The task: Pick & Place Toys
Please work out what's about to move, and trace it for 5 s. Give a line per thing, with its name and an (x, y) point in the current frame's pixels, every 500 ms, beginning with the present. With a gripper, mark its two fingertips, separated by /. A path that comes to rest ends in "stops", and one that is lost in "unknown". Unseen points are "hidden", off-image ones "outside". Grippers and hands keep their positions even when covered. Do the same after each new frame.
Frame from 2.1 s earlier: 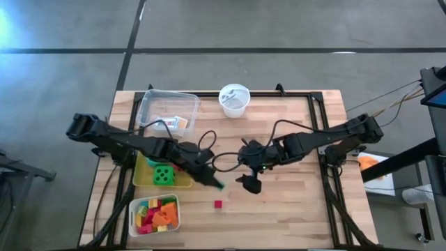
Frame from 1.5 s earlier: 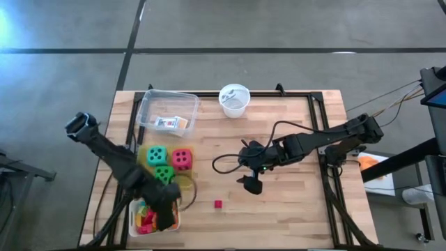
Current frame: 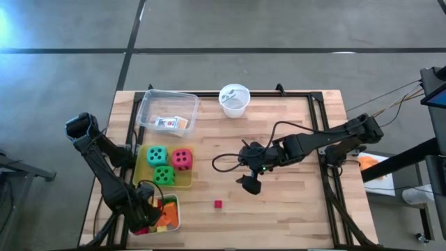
small red cube: (218, 204) (218, 204) (218, 204) (218, 204) hidden hidden hidden hidden hidden hidden (219, 177)
robot's left gripper: (143, 210)/(147, 212) (140, 209)/(150, 215) (140, 216)/(155, 224) (148, 222)/(162, 228) (151, 220)/(165, 226) (154, 218)/(168, 223) (155, 218)/(169, 223) (156, 218)/(170, 222) (172, 212)/(184, 212) (201, 184)/(211, 181) (213, 175)/(221, 174)
robot's right gripper: (237, 182)/(240, 166) (237, 182)/(240, 166) (232, 193)/(231, 175) (223, 210)/(223, 193) (218, 216)/(218, 198) (218, 211)/(218, 194) (219, 211)/(219, 197) (218, 206)/(218, 199) (218, 204)/(218, 198) (217, 193)/(217, 186) (218, 178)/(220, 171)

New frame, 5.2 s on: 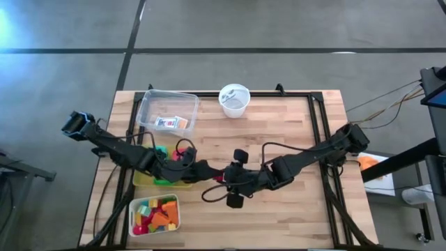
robot's left gripper: (214, 175)/(222, 173) (216, 177)/(225, 175) (218, 176)/(224, 174) (221, 175)/(223, 174) (221, 175)/(223, 175) (196, 182)/(198, 184) (168, 201)/(171, 202) (144, 218)/(148, 219) (148, 222)/(151, 223) (147, 220)/(152, 222) (145, 219)/(154, 222)
robot's right gripper: (218, 179)/(219, 172) (217, 178)/(218, 171) (217, 179)/(218, 172) (216, 178)/(217, 171) (214, 187)/(218, 168) (224, 185)/(229, 166) (233, 175)/(239, 157) stops

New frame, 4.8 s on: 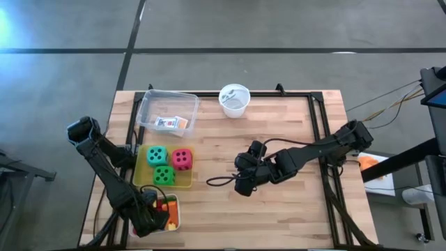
robot's left gripper: (146, 220)/(153, 222) (142, 218)/(157, 222) (154, 204)/(165, 206) (185, 160)/(185, 161) (194, 154)/(194, 155) (194, 131)/(194, 131) (180, 137)/(180, 137) (172, 143)/(172, 143) (174, 149)/(173, 149) (175, 160)/(174, 160) (177, 161)/(177, 162)
robot's right gripper: (233, 174)/(241, 156) (235, 173)/(243, 156) (240, 169)/(247, 151) (254, 153)/(257, 145) (268, 147)/(268, 146) (276, 150)/(276, 149) (284, 146)/(284, 146) (292, 149)/(292, 148) (291, 162)/(291, 162) stops

